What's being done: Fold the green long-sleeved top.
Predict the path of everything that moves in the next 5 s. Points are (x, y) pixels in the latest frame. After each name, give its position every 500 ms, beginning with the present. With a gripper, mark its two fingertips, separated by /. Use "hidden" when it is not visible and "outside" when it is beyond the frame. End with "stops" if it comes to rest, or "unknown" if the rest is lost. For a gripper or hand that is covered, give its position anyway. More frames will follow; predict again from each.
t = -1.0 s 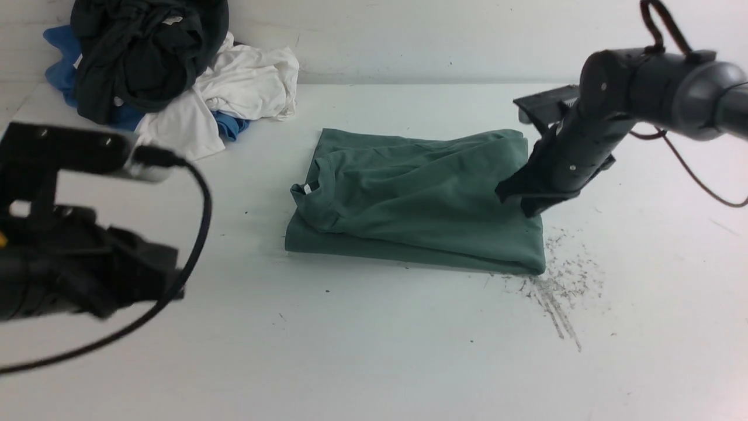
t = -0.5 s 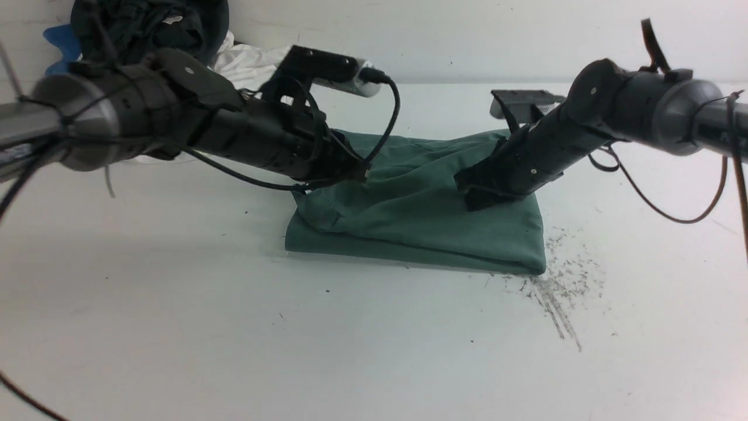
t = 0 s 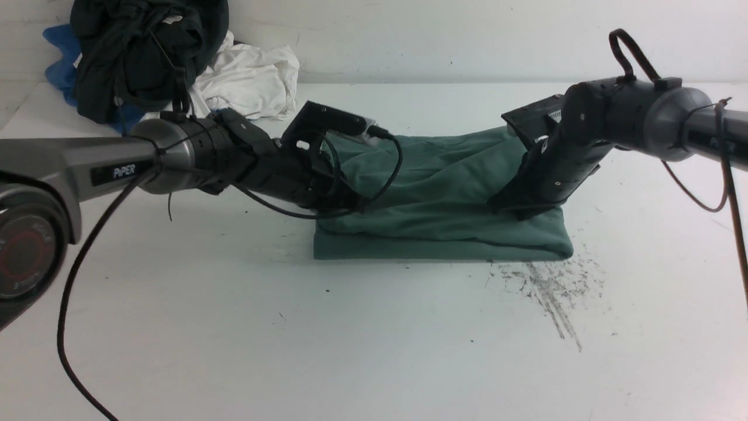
robot's left gripper: (358, 196)/(358, 196) outside outside outside stops
robot's right gripper: (519, 213)/(519, 213) (612, 38)/(612, 38) outside outside outside outside outside outside outside stops

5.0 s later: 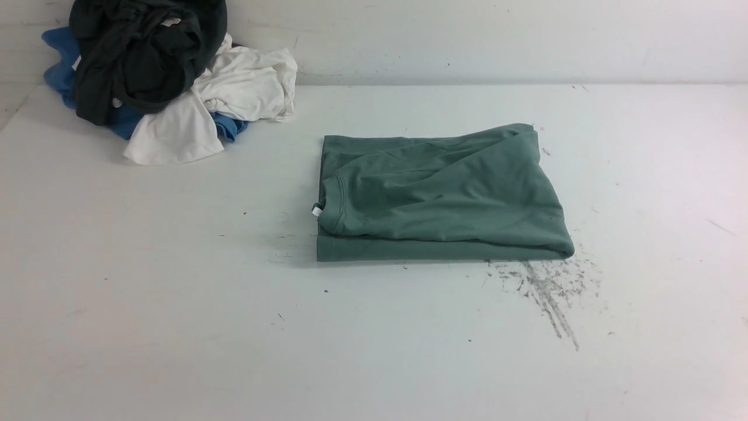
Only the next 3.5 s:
robot's left gripper: outside outside (28, 378)/(29, 378) outside stops

